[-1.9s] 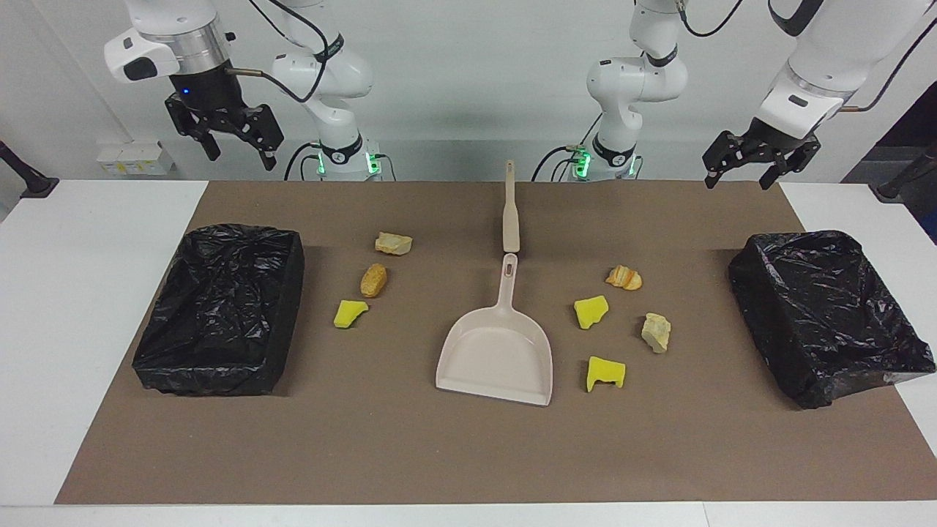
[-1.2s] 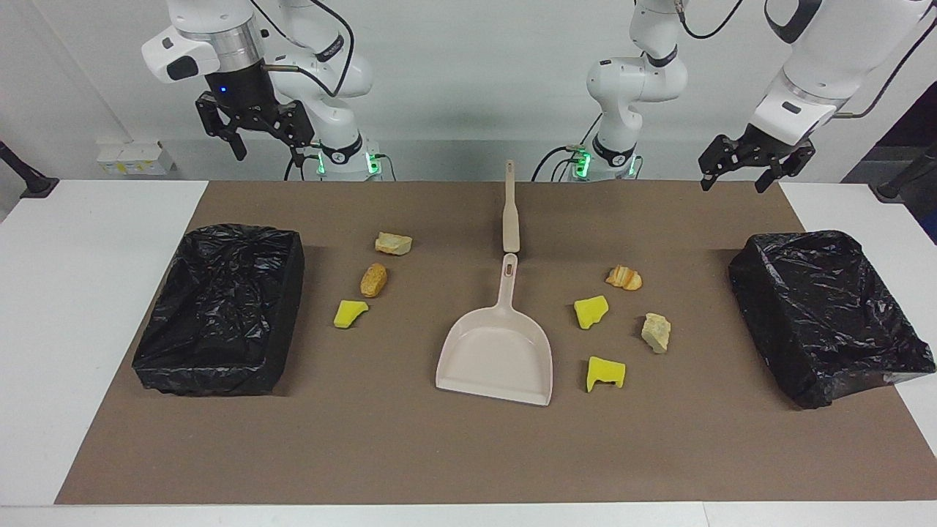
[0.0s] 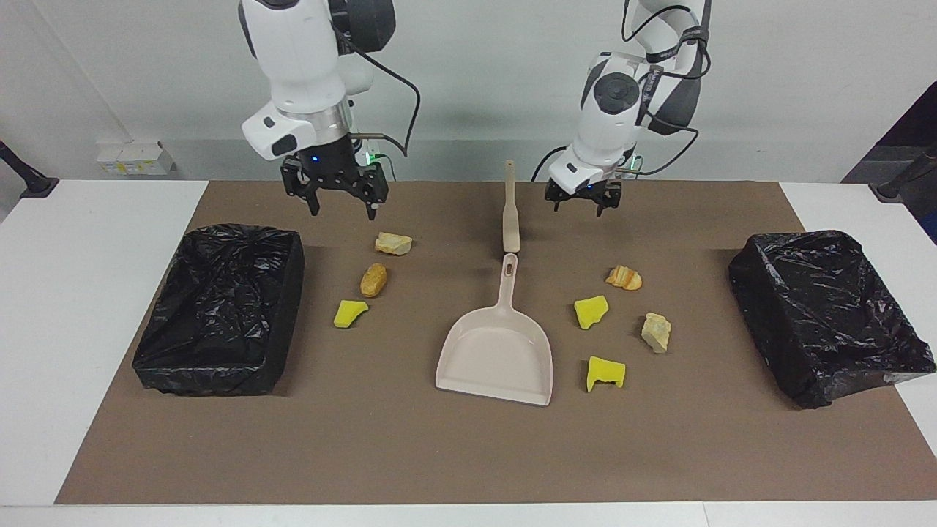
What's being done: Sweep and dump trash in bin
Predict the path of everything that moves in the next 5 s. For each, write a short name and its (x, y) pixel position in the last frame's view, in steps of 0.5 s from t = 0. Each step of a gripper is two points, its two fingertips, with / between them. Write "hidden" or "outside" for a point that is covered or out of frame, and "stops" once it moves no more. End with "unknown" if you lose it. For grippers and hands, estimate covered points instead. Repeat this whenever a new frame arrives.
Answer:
beige dustpan: (496, 348) (496, 348) (496, 348) (496, 348) (496, 348) (496, 348) (499, 347) (517, 343) (516, 330) (511, 317) (507, 309)
beige hand brush: (509, 214) (509, 214) (509, 214) hidden hidden (545, 212) (609, 226) (653, 249) (646, 256) (627, 264) (603, 279)
striped croissant piece: (624, 277) (624, 277) (624, 277) (624, 277) (624, 277) (624, 277) (624, 277) (624, 277) (619, 278) (608, 280) (582, 284)
robot's left gripper: (557, 209)/(596, 214) (516, 201)/(551, 206) (500, 195)/(534, 200) (505, 197)/(525, 201) (512, 198)/(521, 199) (537, 192)/(546, 193) (607, 203)/(617, 206) (653, 224)/(663, 226) (644, 227)/(653, 225) (607, 248)/(615, 245) (586, 258)/(595, 257)
robot's right gripper: (320, 212)/(371, 217) (371, 228)/(420, 234) (439, 244)/(485, 251) (490, 266)/(531, 269) (485, 276)/(524, 279) (489, 275)/(510, 277) (494, 275)/(507, 276) (476, 272)/(490, 267) (452, 284)/(461, 274) (437, 294)/(440, 282) (437, 301)/(438, 289)

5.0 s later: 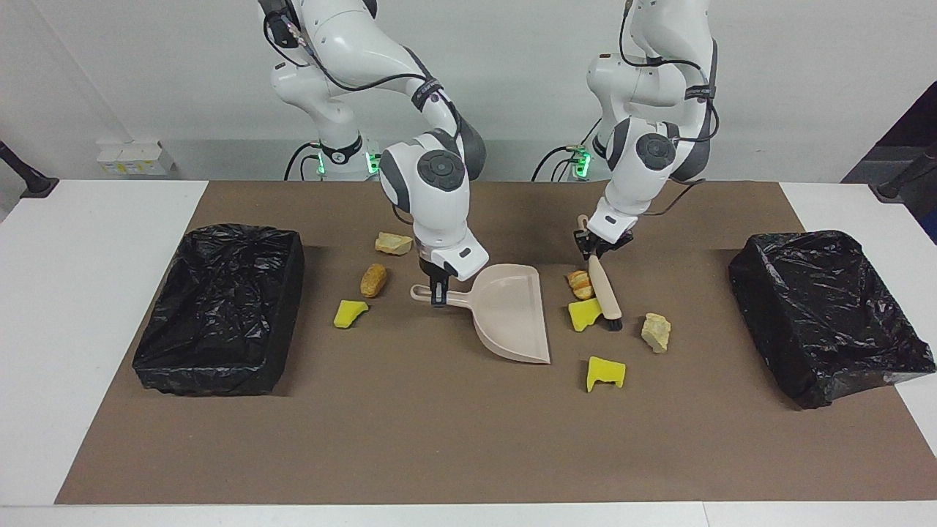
beige dustpan: (507, 309) (508, 310) (505, 310) (509, 324) (522, 349) (529, 361) (535, 353) (537, 348) (535, 350) (502, 339) (410, 302)
beige hand brush: (602, 280) (560, 274) (517, 272) (587, 285) (681, 303) (683, 315) (615, 328) (572, 327) (589, 308) (597, 271) (545, 235)
striped croissant piece: (580, 284) (545, 280) (500, 278) (513, 291) (530, 313) (541, 324) (544, 315) (536, 312) (529, 315) (498, 306) (408, 270)
yellow sponge piece: (584, 313) (535, 315) (494, 316) (495, 330) (507, 354) (516, 366) (519, 350) (517, 342) (515, 346) (484, 340) (392, 305)
notched yellow sponge piece: (605, 373) (605, 373) (605, 373) (605, 373) (605, 373) (605, 373) (557, 368) (532, 366) (534, 372) (510, 366) (419, 329)
pale bread chunk: (656, 332) (656, 332) (656, 332) (656, 332) (656, 332) (656, 332) (591, 339) (548, 338) (541, 338) (516, 328) (429, 291)
robot's left gripper: (586, 258)/(595, 258) (553, 253)/(562, 253) (508, 248)/(518, 249) (575, 256)/(585, 257) (668, 277)/(680, 277) (677, 290)/(688, 290) (601, 298)/(611, 299) (542, 297)/(552, 300) (597, 287)/(608, 289) (594, 248)/(605, 249) (534, 208)/(544, 208)
robot's right gripper: (437, 301)/(438, 289) (439, 305)/(439, 293) (436, 306)/(435, 294) (436, 316)/(437, 304) (445, 337)/(447, 324) (455, 352)/(457, 339) (462, 339)/(463, 326) (463, 338)/(463, 326) (461, 341)/(462, 328) (430, 338)/(431, 325) (327, 301)/(327, 288)

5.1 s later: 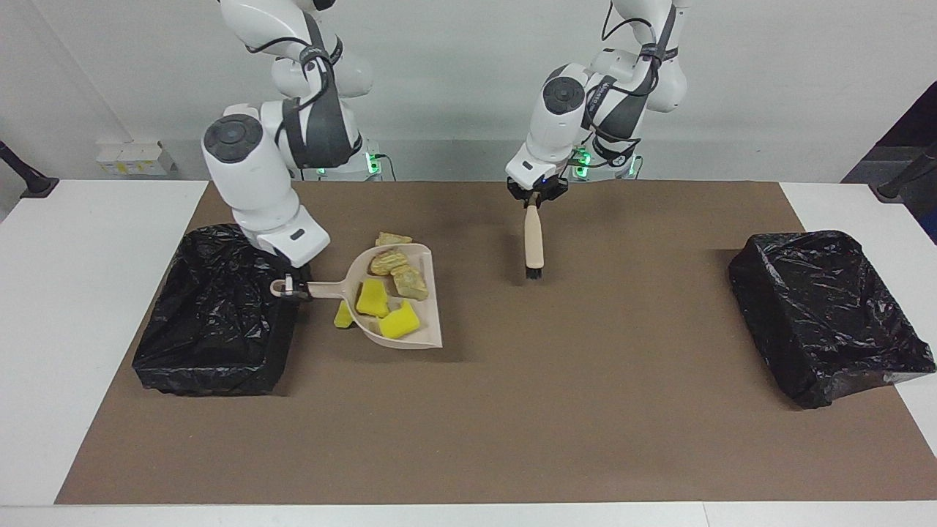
beige dustpan: (389, 294) (262, 278) (208, 277) (195, 288) (171, 272) (168, 268) (278, 308) (403, 348) (469, 361) (516, 353) (531, 349)
beige hand brush: (533, 228) (510, 224) stops
striped croissant piece: (388, 262) (270, 245) (227, 244) (240, 266) (265, 288) (266, 288) hidden (266, 288) stops
yellow sponge piece: (372, 297) (244, 280) (196, 275) (207, 289) (230, 293) stops
notched yellow sponge piece: (398, 321) (264, 305) (209, 305) (217, 322) (231, 326) stops
pale bread chunk: (410, 283) (288, 267) (243, 269) (253, 282) (260, 266) (256, 268) hidden (256, 268) stops
robot's left gripper: (526, 206)/(535, 207) (501, 205)/(510, 205) (499, 215)/(528, 214) (549, 250)/(587, 251) (647, 259)/(691, 261) (726, 223)/(774, 223) (721, 202)/(770, 203) (715, 201)/(763, 202) stops
robot's right gripper: (305, 296)/(306, 282) (168, 272)/(173, 259) (105, 253)/(112, 240) (102, 259)/(108, 245) (84, 234)/(91, 220) (69, 214)/(79, 200) (196, 245)/(208, 235) (346, 266)/(360, 261) (449, 276)/(464, 275) (506, 275)/(520, 275) (516, 273)/(529, 273)

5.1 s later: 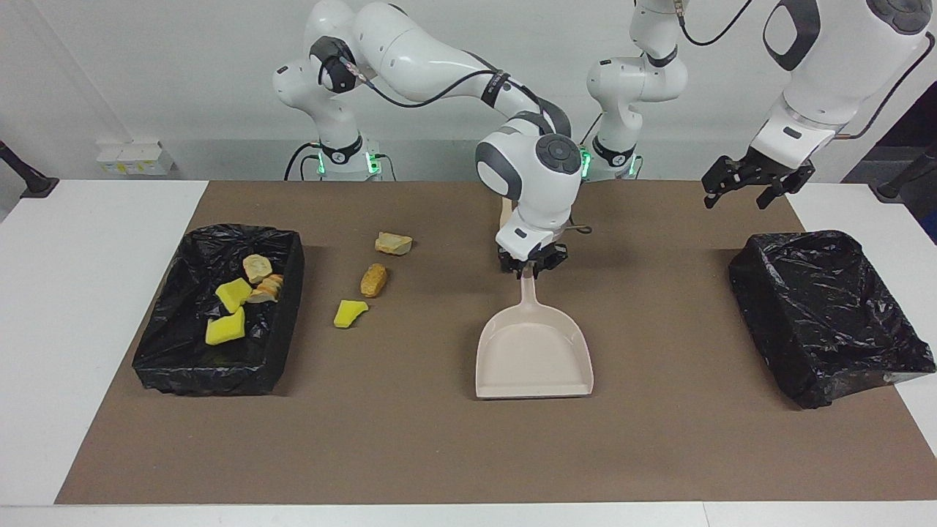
beige dustpan: (533, 348) (530, 351) (530, 351) (530, 351) (530, 351) (530, 351) (530, 351) (530, 351) (528, 353) (540, 360) (588, 366)
robot's left gripper: (711, 204)/(760, 204) (712, 206)/(761, 206) (713, 207)/(761, 207) (712, 207)/(761, 207) (708, 209)/(757, 209) (614, 243)/(661, 244) (529, 280)/(571, 280) (491, 280)/(531, 281) (510, 284)/(527, 285) (525, 289)/(538, 289) (601, 292)/(615, 296)
robot's right gripper: (517, 273)/(531, 273) (515, 278)/(528, 278) (495, 276)/(535, 277) (388, 245)/(437, 254) (284, 185)/(336, 197) (241, 152)/(295, 163) (232, 152)/(286, 163) (233, 152)/(286, 163) (243, 154)/(296, 163) (258, 150)/(310, 158) (337, 138)/(381, 142)

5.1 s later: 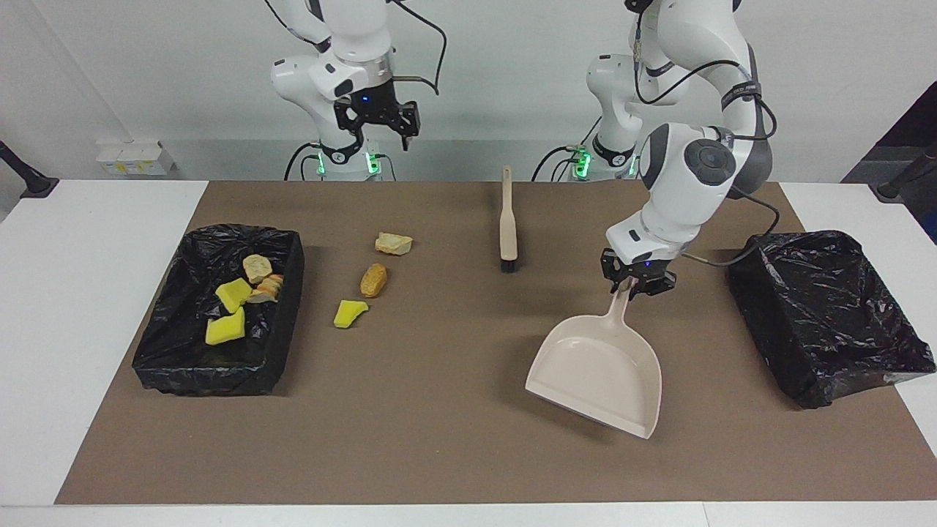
beige dustpan: (599, 367) (622, 349) (639, 322) (629, 307) (626, 305) (615, 307) (589, 305) (570, 301) (563, 294) (549, 285) (525, 276)
beige hand brush: (507, 224) (507, 224) (507, 224) (507, 224) (506, 225) (500, 231) (491, 235) (486, 232) (470, 232) (437, 237) (390, 229)
robot's left gripper: (614, 291)/(628, 297) (665, 287)/(677, 296) (704, 280)/(712, 292) (698, 277)/(705, 289) (695, 276)/(701, 288) (687, 277)/(694, 289) (650, 278)/(656, 290) (639, 281)/(644, 293) (632, 273)/(637, 284) (609, 261)/(613, 272) (588, 251)/(593, 262)
robot's right gripper: (360, 140)/(402, 144) (456, 167)/(491, 172) (486, 189)/(517, 191) (494, 186)/(517, 187) (502, 184)/(511, 184) (497, 192)/(507, 193) (493, 195)/(503, 195) (485, 188)/(495, 189) (482, 189)/(491, 191) (441, 197)/(451, 200) (399, 183)/(408, 187)

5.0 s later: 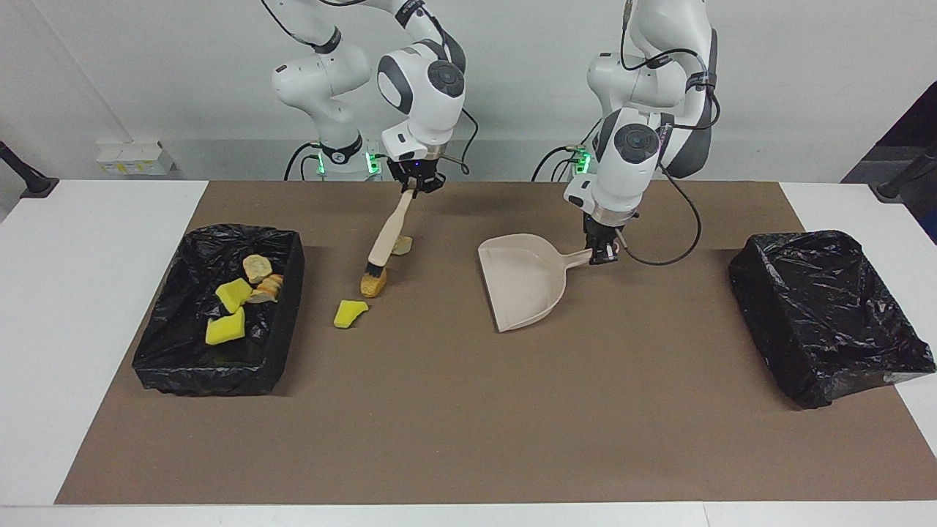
beige dustpan: (527, 277) (504, 268) (507, 266) (507, 266) (507, 266) (507, 267) (506, 270) (505, 270) (504, 269) (506, 269) (512, 266)
beige hand brush: (391, 230) (375, 220) (405, 239) (435, 248) (428, 253) (373, 272) (328, 288) (343, 285) (404, 273) (455, 254) (485, 239)
pale bread chunk: (392, 243) (392, 243) (415, 252) (445, 265) (447, 265) (445, 267) (445, 269) (444, 270) (445, 258) (448, 231) (449, 231)
golden-brown bread roll: (373, 280) (373, 280) (377, 287) (378, 297) (375, 299) (375, 299) (375, 299) (388, 296) (421, 279) (425, 255) (426, 255)
small yellow sponge wedge: (350, 312) (350, 312) (350, 312) (349, 312) (347, 313) (347, 313) (347, 313) (365, 308) (420, 290) (462, 271) (477, 272)
robot's left gripper: (589, 252)/(594, 263) (564, 239)/(569, 250) (567, 240)/(571, 250) (567, 241)/(572, 251) (567, 241)/(572, 251) (566, 241)/(571, 251) (565, 242)/(570, 251) (563, 241)/(569, 250) (563, 241)/(568, 250) (562, 241)/(568, 250) (572, 235)/(578, 245)
robot's right gripper: (402, 185)/(411, 189) (394, 179)/(402, 184) (421, 198)/(429, 202) (463, 208)/(472, 212) (442, 197)/(452, 200) (363, 231)/(374, 232) (312, 241)/(323, 241) (327, 242)/(338, 241) (391, 228)/(401, 227) (436, 211)/(446, 209) (465, 195)/(475, 192)

